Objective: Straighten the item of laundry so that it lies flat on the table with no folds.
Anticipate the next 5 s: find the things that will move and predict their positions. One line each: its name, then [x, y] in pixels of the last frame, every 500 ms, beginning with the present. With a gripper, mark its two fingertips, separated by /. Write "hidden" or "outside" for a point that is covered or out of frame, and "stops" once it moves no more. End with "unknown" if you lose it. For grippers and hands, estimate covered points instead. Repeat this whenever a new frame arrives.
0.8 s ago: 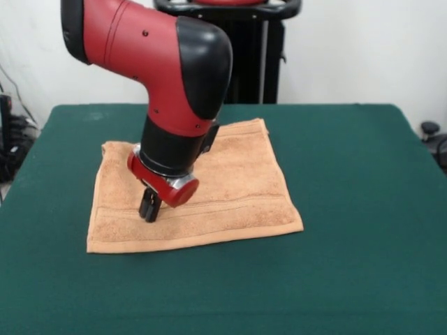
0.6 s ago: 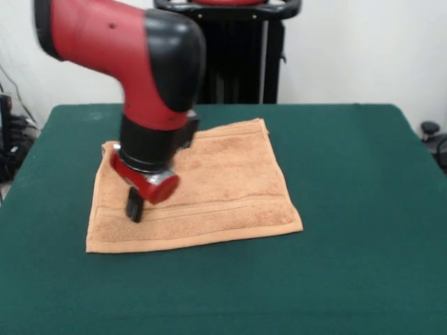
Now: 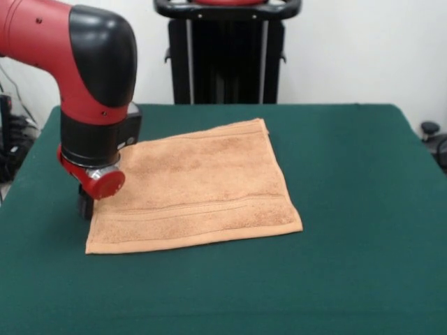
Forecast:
gripper: [85, 216]/[85, 216] [84, 218]/[84, 218] [84, 219]/[84, 219] [84, 219]/[84, 219] [87, 218]/[87, 218] [96, 222]/[96, 222] [97, 222]/[97, 222] [123, 229]/[123, 229] [146, 241]/[146, 241] [149, 244]/[149, 244] [149, 245]/[149, 245]

